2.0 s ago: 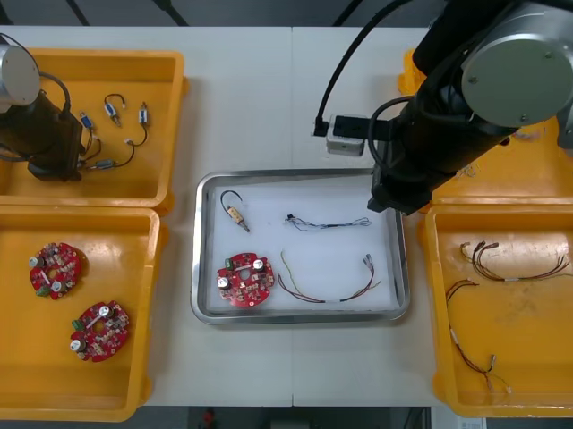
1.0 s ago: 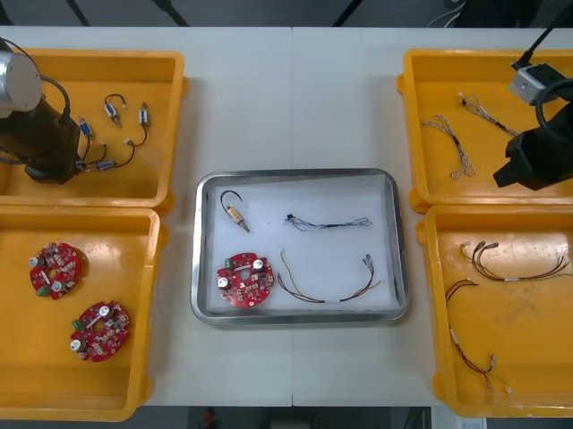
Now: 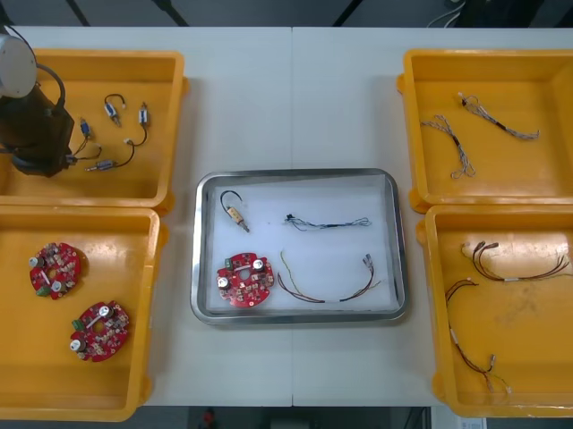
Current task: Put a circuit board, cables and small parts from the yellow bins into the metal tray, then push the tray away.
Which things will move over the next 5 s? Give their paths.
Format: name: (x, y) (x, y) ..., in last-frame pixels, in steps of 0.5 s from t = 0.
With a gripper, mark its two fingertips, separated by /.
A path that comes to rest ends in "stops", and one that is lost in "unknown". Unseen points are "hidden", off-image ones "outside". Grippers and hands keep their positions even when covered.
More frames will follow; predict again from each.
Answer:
left gripper: (67, 155)/(65, 164) (56, 150)/(55, 161) (58, 147)/(56, 157) (63, 159)/(60, 168) (65, 164)/(62, 173) (68, 158)/(60, 176) (69, 154)/(56, 178) (69, 154)/(53, 179) (67, 153)/(50, 179) (64, 152)/(49, 179) (68, 159)/(55, 184)

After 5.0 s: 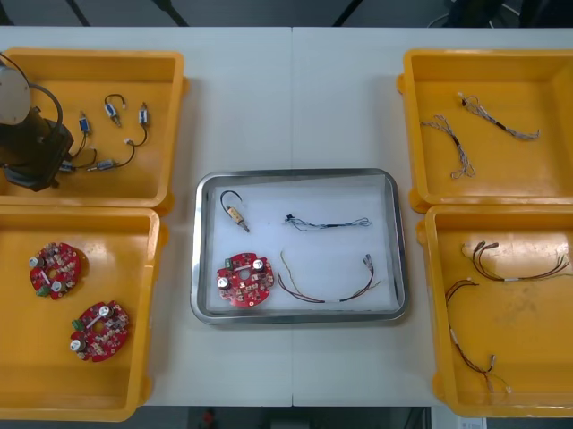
blue solenoid with black lead: (72, 166) (69, 169) (68, 168) (66, 158) (52, 143) (59, 142) (86, 143) (141, 167) (195, 191) (244, 213) (272, 228)
left gripper: (68, 159)/(55, 184) (63, 167)/(58, 177) (62, 166)/(57, 176) (60, 154)/(54, 165) (46, 137)/(39, 148) (55, 131)/(46, 143) (84, 131)/(74, 142) (138, 156)/(129, 165) (192, 181)/(183, 189) (241, 204)/(232, 211) (269, 220)/(259, 226)

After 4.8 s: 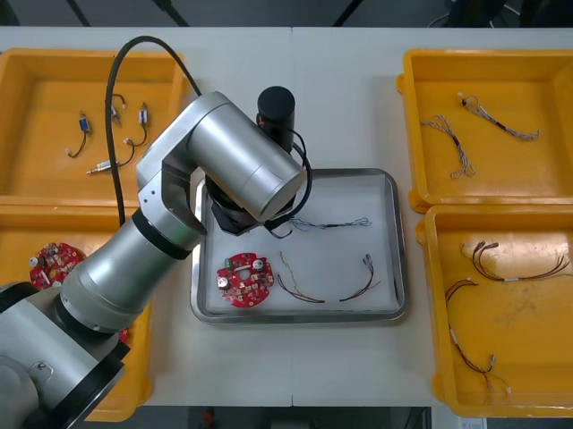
left gripper: (265, 217)/(255, 223) (276, 225)/(266, 231) (282, 221)/(260, 234) (275, 208)/(249, 222) (233, 183)/(200, 199) (156, 173)/(116, 189) (89, 175)/(46, 189) (52, 201)/(9, 215) (40, 213)/(2, 226) (32, 220)/(0, 232) (33, 225)/(0, 237)
right gripper: outside outside outside outside outside outside outside (521, 220)/(540, 190) (469, 235)/(485, 205) (404, 253)/(417, 223) (368, 279)/(377, 248)

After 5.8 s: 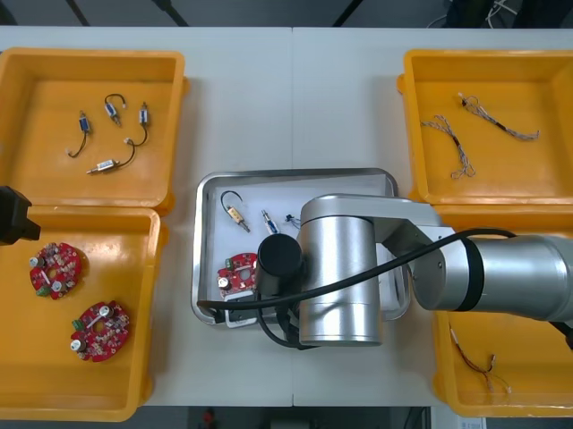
blue solenoid with black lead: (278, 231) (278, 232) (278, 234) (278, 229) (274, 192) (277, 158) (278, 130) (275, 107) (271, 86) (273, 76) (277, 69)
metal tray: (300, 246) (300, 247) (301, 249) (301, 244) (298, 205) (300, 169) (298, 141) (294, 117) (289, 95) (291, 83) (294, 74)
right gripper: (312, 322)/(312, 288) (311, 324)/(311, 300) (310, 327)/(310, 313) (310, 324)/(310, 316) (305, 278)/(305, 271) (299, 238)/(301, 231) (295, 206)/(297, 199) (291, 178)/(293, 171) (287, 153)/(289, 146) (289, 139)/(291, 132) (292, 128)/(295, 121)

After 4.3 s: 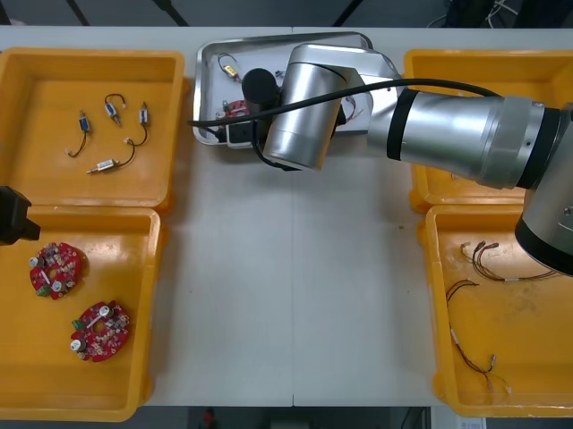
right gripper: (287, 144)/(290, 137) (291, 132)/(293, 125) (291, 140)/(296, 122) (291, 150)/(298, 123) (321, 148)/(330, 118) (381, 144)/(395, 114) (456, 154)/(473, 125) (528, 181)/(544, 152) (563, 208)/(571, 179) (561, 226)/(571, 197) (551, 231)/(570, 201)

